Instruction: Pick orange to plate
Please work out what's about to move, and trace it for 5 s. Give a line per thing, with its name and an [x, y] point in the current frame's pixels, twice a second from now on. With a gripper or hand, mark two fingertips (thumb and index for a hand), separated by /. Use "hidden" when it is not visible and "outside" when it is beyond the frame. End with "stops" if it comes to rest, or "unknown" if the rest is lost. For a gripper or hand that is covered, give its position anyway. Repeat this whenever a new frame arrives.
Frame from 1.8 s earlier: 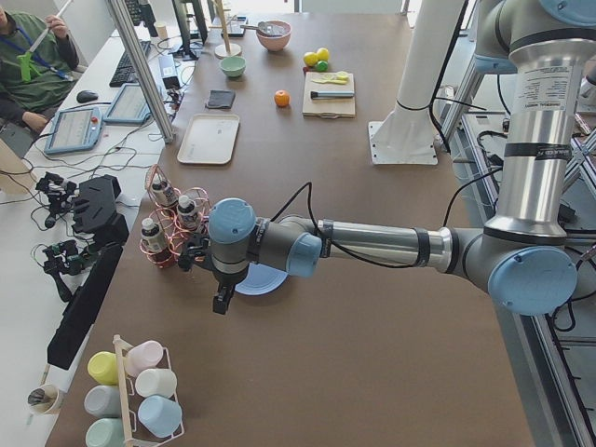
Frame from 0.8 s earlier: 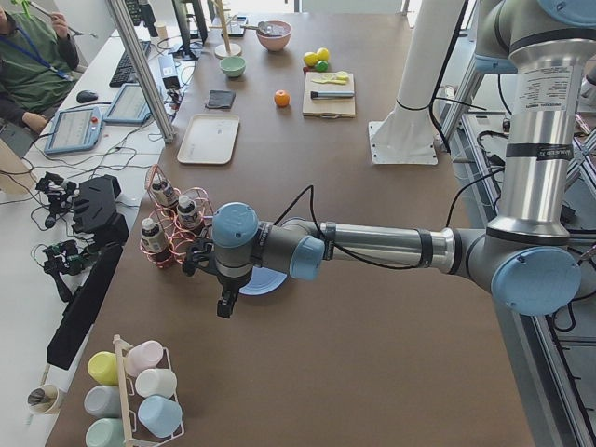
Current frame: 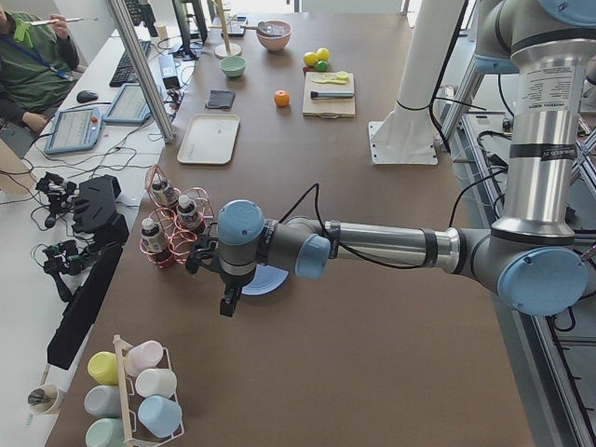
grabber stick with green handle: [48, 22] [54, 26] [60, 30] [65, 34] [62, 32] [56, 31] [51, 30] [46, 31] [41, 34] stops
hand on the left: [46, 120]/[44, 129] [46, 120]/[44, 129] [46, 120]/[44, 129] [46, 120]/[44, 129] [46, 120]/[44, 129] [46, 120]/[44, 129] [46, 120]/[44, 129] [42, 109]/[43, 119] [32, 83]/[39, 93] [23, 57]/[36, 67] [22, 53]/[36, 63]
hand on the right: [54, 20]/[50, 17] [53, 22]/[51, 16] [53, 24]/[51, 16] [52, 25]/[51, 15] [50, 23]/[45, 21] [48, 24]/[42, 22] [46, 25]/[40, 22] [44, 27]/[37, 24] [41, 28]/[34, 27] stops
robot's left gripper: [230, 310]/[242, 278] [232, 306]/[245, 274] [237, 308]/[248, 276] [237, 308]/[249, 276] [233, 304]/[245, 273] [227, 301]/[241, 271] [225, 299]/[240, 269] [225, 290]/[240, 263] [236, 285]/[248, 259] [238, 295]/[251, 270] [242, 303]/[254, 278]
robot's right gripper: [290, 7]/[290, 0] [287, 6]/outside [286, 4]/outside [285, 4]/outside [285, 2]/outside [284, 4]/outside [283, 5]/outside [279, 6]/outside [274, 11]/[275, 5] stops

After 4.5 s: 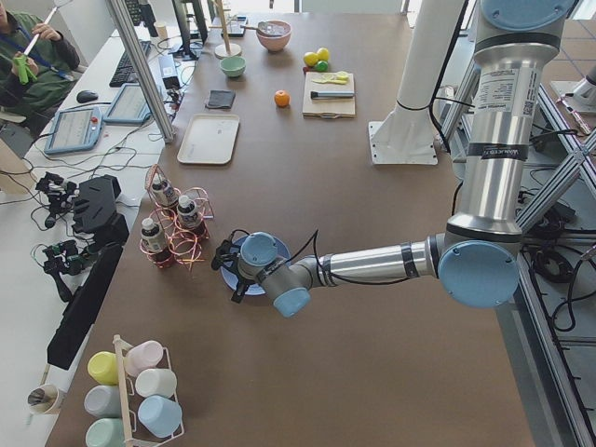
blue plate: [256, 265] [256, 265] [257, 264] [257, 261] [257, 257] [257, 250] [255, 218] [258, 189] [266, 163] [275, 137] [290, 128]
grabber stick with green handle: [36, 37] [37, 35] [38, 33] [41, 30] [47, 25] [53, 20] [59, 15] [63, 12] [63, 13] [63, 13] [62, 22]
hand on the left: [22, 55]/[36, 65] [22, 53]/[36, 63] [21, 51]/[35, 61] [25, 56]/[38, 65] [34, 68]/[45, 74] [43, 80]/[52, 84] [49, 98]/[55, 102] [53, 108]/[56, 112] [52, 104]/[56, 109] [51, 101]/[57, 106] [51, 82]/[56, 88]
hand on the right: [38, 29]/[32, 31] [39, 27]/[33, 30] [40, 24]/[34, 28] [44, 21]/[39, 25] [52, 18]/[47, 19] [59, 14]/[55, 14] [71, 13]/[66, 11] stops
robot's left gripper: [238, 295]/[251, 271] [242, 304]/[254, 279] [244, 305]/[255, 280] [247, 301]/[253, 288] [247, 295]/[249, 289] [242, 281]/[242, 280] [239, 250]/[240, 250] [243, 218]/[243, 217] [258, 187]/[258, 186] [274, 157]/[274, 156] [292, 146]/[292, 146]
robot's right gripper: [273, 11]/[274, 5] [272, 11]/[273, 4] [272, 10]/[273, 4] [272, 10]/[273, 4] [272, 10]/[273, 4] [272, 10]/[273, 4] [271, 10]/[273, 4] [264, 20]/[267, 14] [261, 35]/[266, 28] [264, 51]/[269, 43] [268, 70]/[273, 62]

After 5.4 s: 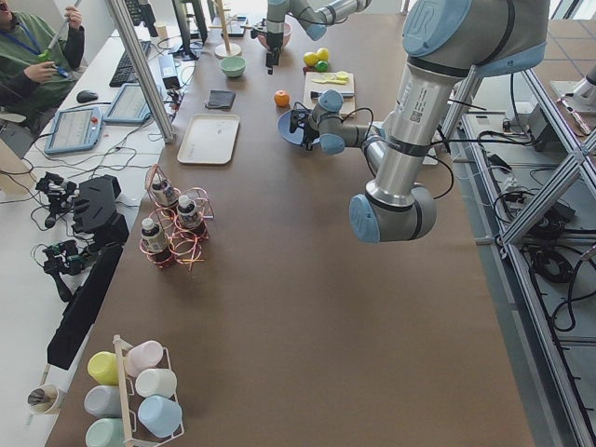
orange: [281, 98] [281, 98] [281, 98] [281, 98] [281, 98] [280, 97] [279, 96] [279, 97] [290, 110] [300, 121] [304, 126]
grabber stick with green handle: [61, 31] [45, 30] [34, 29] [34, 28] [34, 27] [37, 27] stops
hand on the right: [71, 11]/[65, 11] [55, 32]/[50, 35] [45, 45]/[41, 50] [45, 44]/[40, 49] [45, 44]/[40, 48] [49, 45]/[44, 48] [54, 46]/[48, 48] [58, 48]/[52, 49] [56, 51]/[50, 54] stops
robot's left gripper: [301, 147]/[301, 147] [306, 153]/[306, 153] [305, 153]/[305, 144] [292, 154]/[295, 135] [285, 154]/[288, 135] [283, 155]/[286, 135] [283, 154]/[285, 135] [264, 161]/[270, 141] [246, 173]/[258, 155] [240, 187]/[252, 168] [240, 197]/[251, 178]
robot's right gripper: [271, 75]/[276, 67] [272, 77]/[277, 68] [273, 79]/[279, 70] [279, 89]/[284, 79] [278, 100]/[283, 90] [277, 104]/[281, 94] [276, 104]/[280, 96] [273, 101]/[277, 93] [282, 115]/[286, 106] [296, 128]/[299, 119] [304, 136]/[306, 126]

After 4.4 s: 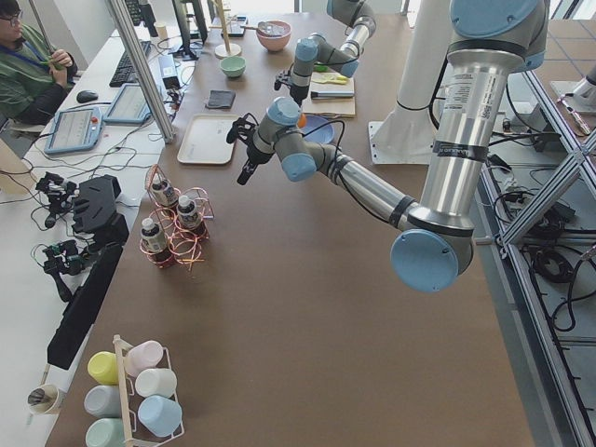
orange: [299, 120] [303, 125] [306, 130] stops
robot's left gripper: [240, 183]/[252, 165] [241, 196]/[251, 177] [240, 200]/[250, 181] [244, 216]/[255, 195] [239, 258]/[254, 236] [226, 295]/[245, 270] [235, 300]/[252, 271] [241, 305]/[257, 274] [244, 316]/[259, 284] stops
robot's right gripper: [293, 126]/[296, 117] [303, 135]/[305, 125] [304, 137]/[307, 126] [300, 121]/[305, 110] [287, 82]/[292, 71] [280, 44]/[280, 34] [286, 9]/[286, 1] outside stops

